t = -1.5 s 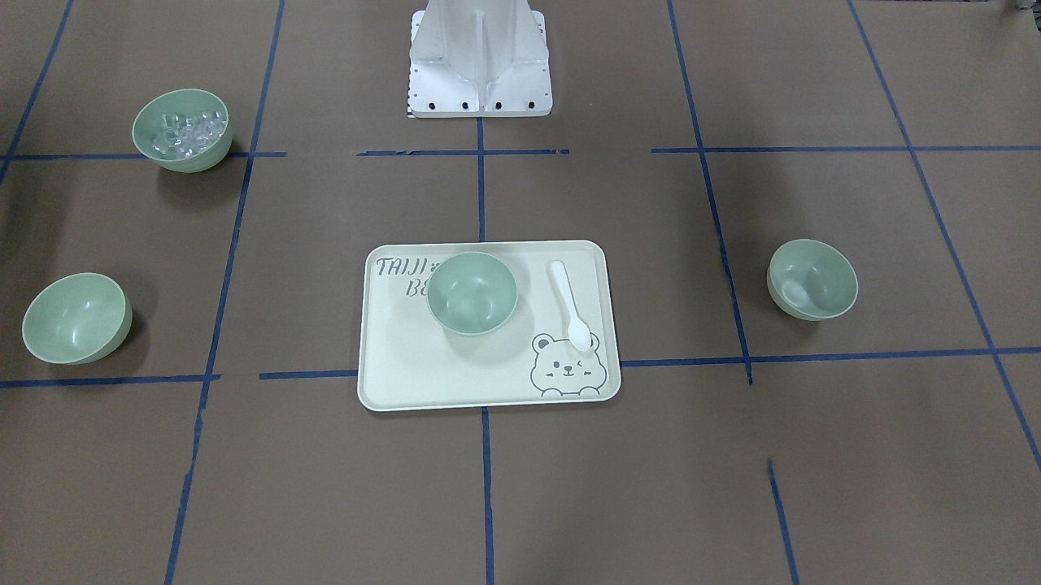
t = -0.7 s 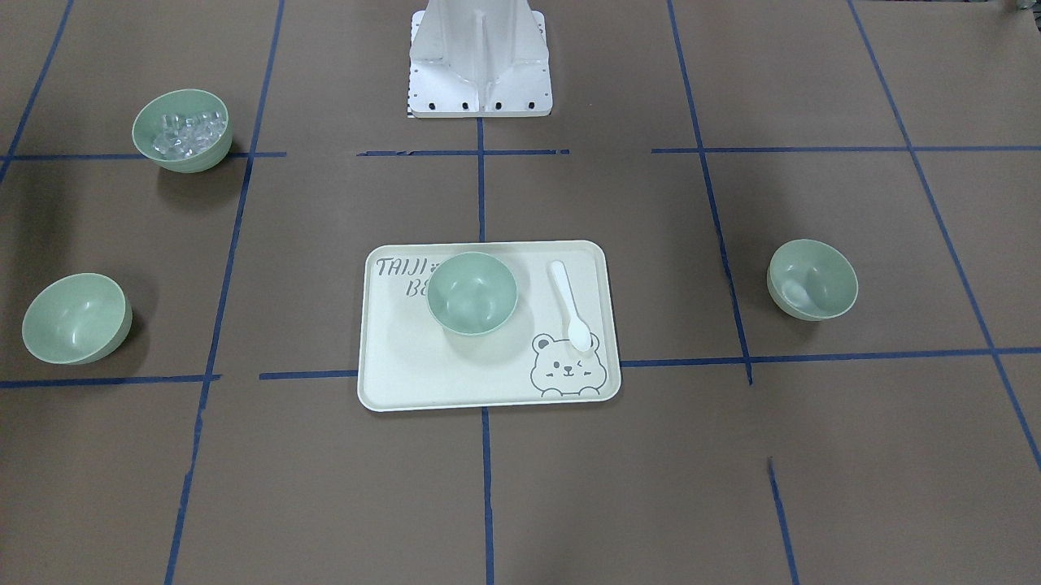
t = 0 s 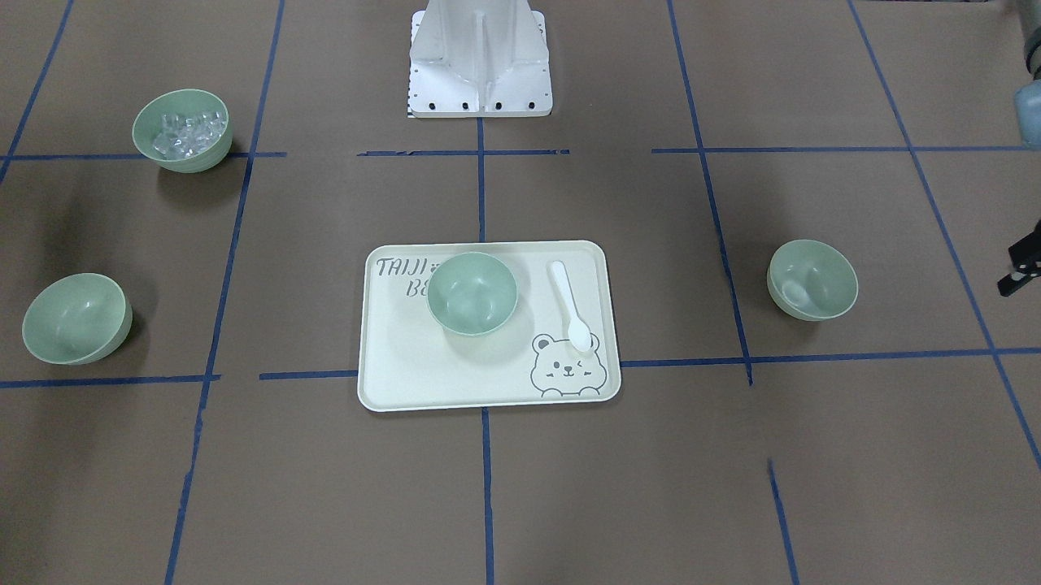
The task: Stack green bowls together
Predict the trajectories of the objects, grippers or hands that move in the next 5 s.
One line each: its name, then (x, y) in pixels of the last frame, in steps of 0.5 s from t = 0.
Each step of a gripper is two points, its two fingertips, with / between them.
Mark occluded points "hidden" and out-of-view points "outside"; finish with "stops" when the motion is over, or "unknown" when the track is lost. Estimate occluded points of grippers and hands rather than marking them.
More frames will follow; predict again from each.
green bowl: (812, 280) (812, 280) (812, 280) (747, 288) (666, 299) (586, 308) (519, 295) (461, 285) (466, 286) stops
robot's left gripper: outside/(1005, 294) (964, 310)/(904, 299) (876, 292)/(829, 288) (829, 289)/(823, 288) (783, 313)/(780, 313) (619, 315)/(616, 315) (504, 290)/(501, 290) (502, 289)/(499, 289) (507, 292)/(504, 292) (514, 292)/(504, 293) (562, 303)/(513, 305)

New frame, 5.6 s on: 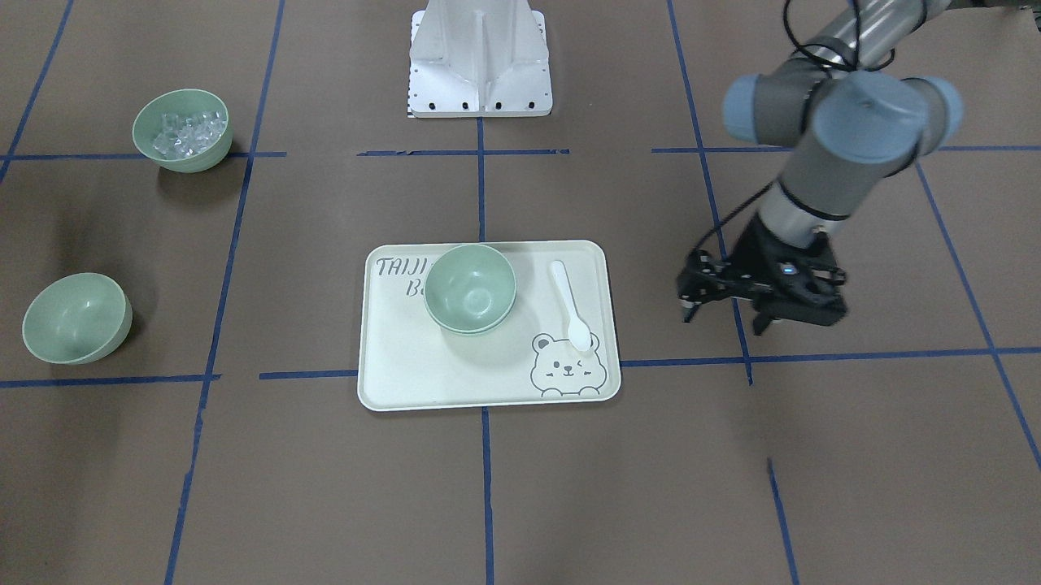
green bowl: (76, 318) (76, 318) (76, 318) (85, 320) (102, 324) (125, 326) (267, 308) (408, 290) (468, 283) stops
robot's left gripper: (863, 342)/(793, 326) outside outside outside outside outside stops
robot's right gripper: outside outside outside (48, 324)/outside (50, 330)/(28, 334) (75, 343)/(72, 344) (249, 345)/(246, 345) (409, 298)/(406, 298) (430, 283)/(427, 283) (428, 286)/(425, 286) (423, 301)/(376, 302)

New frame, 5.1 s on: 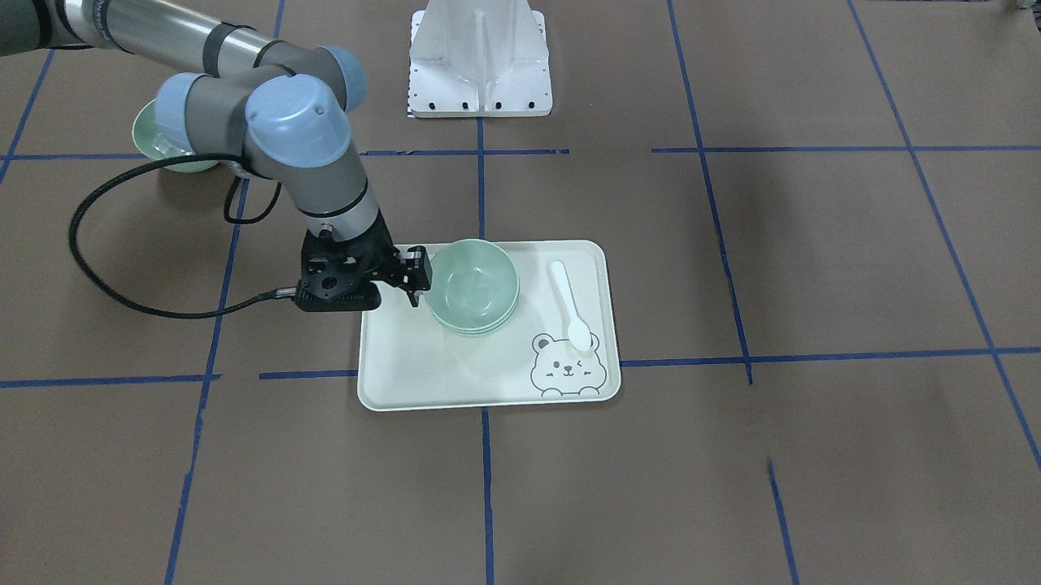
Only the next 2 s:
robot's right gripper: (411, 306)/(356, 308) (180, 346)/(98, 364) outside outside outside

